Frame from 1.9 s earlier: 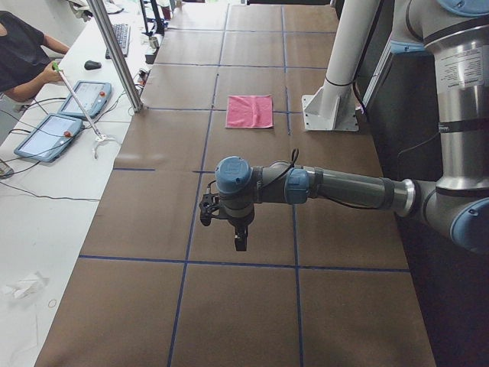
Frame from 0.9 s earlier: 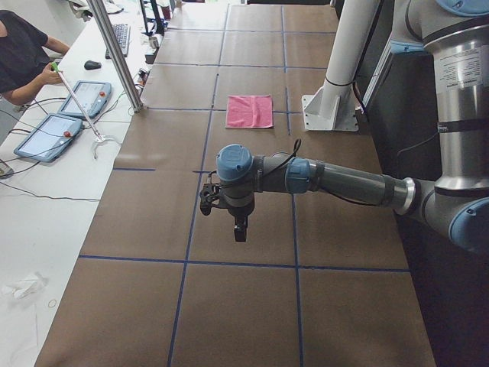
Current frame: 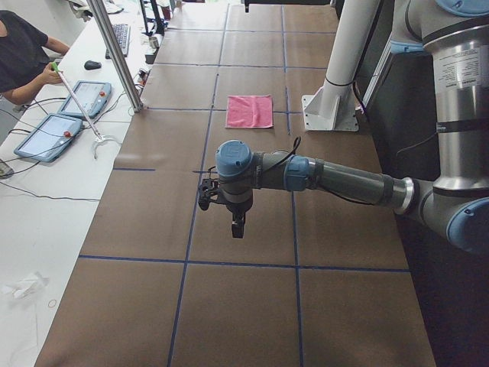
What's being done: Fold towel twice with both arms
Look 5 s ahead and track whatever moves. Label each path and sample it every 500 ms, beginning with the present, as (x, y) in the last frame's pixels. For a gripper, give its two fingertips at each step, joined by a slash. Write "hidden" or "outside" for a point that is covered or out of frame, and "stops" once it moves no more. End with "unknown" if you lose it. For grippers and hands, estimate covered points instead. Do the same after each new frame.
robot's left gripper: (240, 234)/(243, 208) (235, 220)/(239, 195) (236, 183)/(238, 161) (249, 148)/(246, 130) (264, 129)/(260, 114) (268, 126)/(263, 111) (268, 126)/(264, 111) (268, 125)/(263, 111) (268, 123)/(263, 109) (268, 124)/(263, 110) (271, 127)/(265, 115)
robot's right gripper: (247, 13)/(248, 7) (250, 24)/(251, 20) (254, 46)/(256, 40) (262, 74)/(266, 68) (265, 91)/(270, 84) (265, 97)/(270, 91) (266, 99)/(271, 93) (267, 99)/(271, 94) (268, 99)/(270, 95) (269, 97)/(269, 96) (269, 95)/(269, 95)

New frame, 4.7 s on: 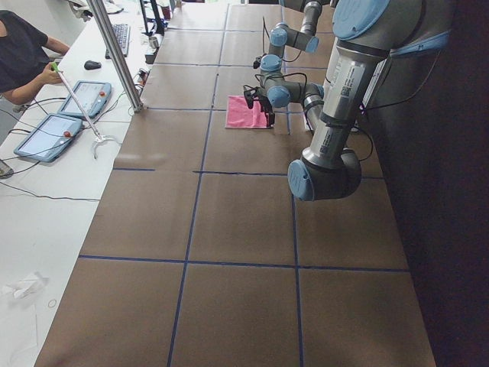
robot's left gripper: (268, 126)/(263, 113) (272, 128)/(266, 117) (272, 129)/(266, 120) (271, 128)/(268, 122) (272, 128)/(268, 122) (273, 129)/(270, 123) (273, 127)/(271, 125) (272, 122)/(272, 122) (274, 113)/(273, 113) (263, 112)/(263, 112) (250, 113)/(250, 113)
robot's right gripper: (269, 96)/(269, 96) (269, 94)/(269, 94) (269, 94)/(269, 94) (269, 94)/(269, 94) (269, 94)/(269, 94) (269, 94)/(269, 94) (269, 94)/(269, 94) (270, 92)/(270, 92) (276, 88)/(276, 87) (264, 80)/(264, 80) (248, 81)/(248, 81)

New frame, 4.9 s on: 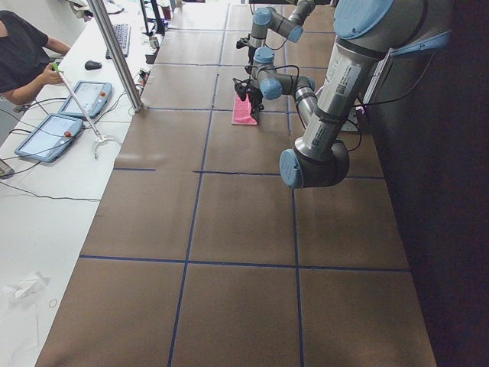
robot's left gripper: (253, 113)/(253, 113) (246, 118)/(246, 117) (242, 119)/(241, 119) (236, 121)/(233, 115) (239, 119)/(233, 110) (251, 123)/(242, 115) (255, 125)/(247, 117) (252, 122)/(251, 122) (250, 113)/(250, 113) (245, 95)/(245, 95) (245, 89)/(245, 89)
robot's right gripper: (251, 80)/(251, 80) (242, 84)/(242, 84) (240, 87)/(240, 87) (235, 88)/(241, 84) (234, 79)/(243, 74) (233, 68)/(243, 63) (233, 67)/(243, 62) (233, 66)/(243, 61) (232, 64)/(243, 59) (230, 50)/(240, 46) (229, 45)/(240, 41)

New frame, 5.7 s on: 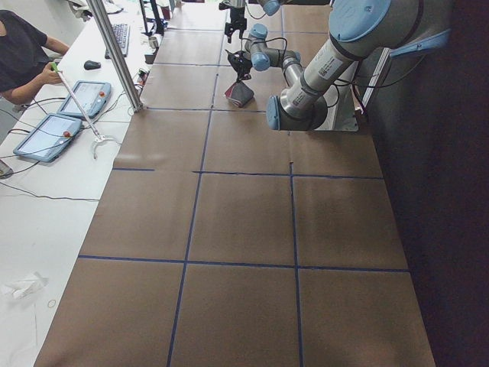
robot's left gripper: (239, 82)/(239, 82) (235, 84)/(232, 79) (240, 79)/(234, 64) (237, 94)/(234, 79) (222, 137)/(226, 121) (209, 193)/(221, 174) (215, 240)/(228, 216) (234, 257)/(242, 230) (231, 257)/(237, 230) (228, 253)/(233, 226) (229, 254)/(234, 227)
robot's right gripper: (230, 43)/(240, 39) (232, 41)/(242, 37) (234, 38)/(244, 34) (237, 37)/(243, 31) (239, 29)/(242, 23) (246, 15)/(247, 9) (254, 7)/(254, 1) stops

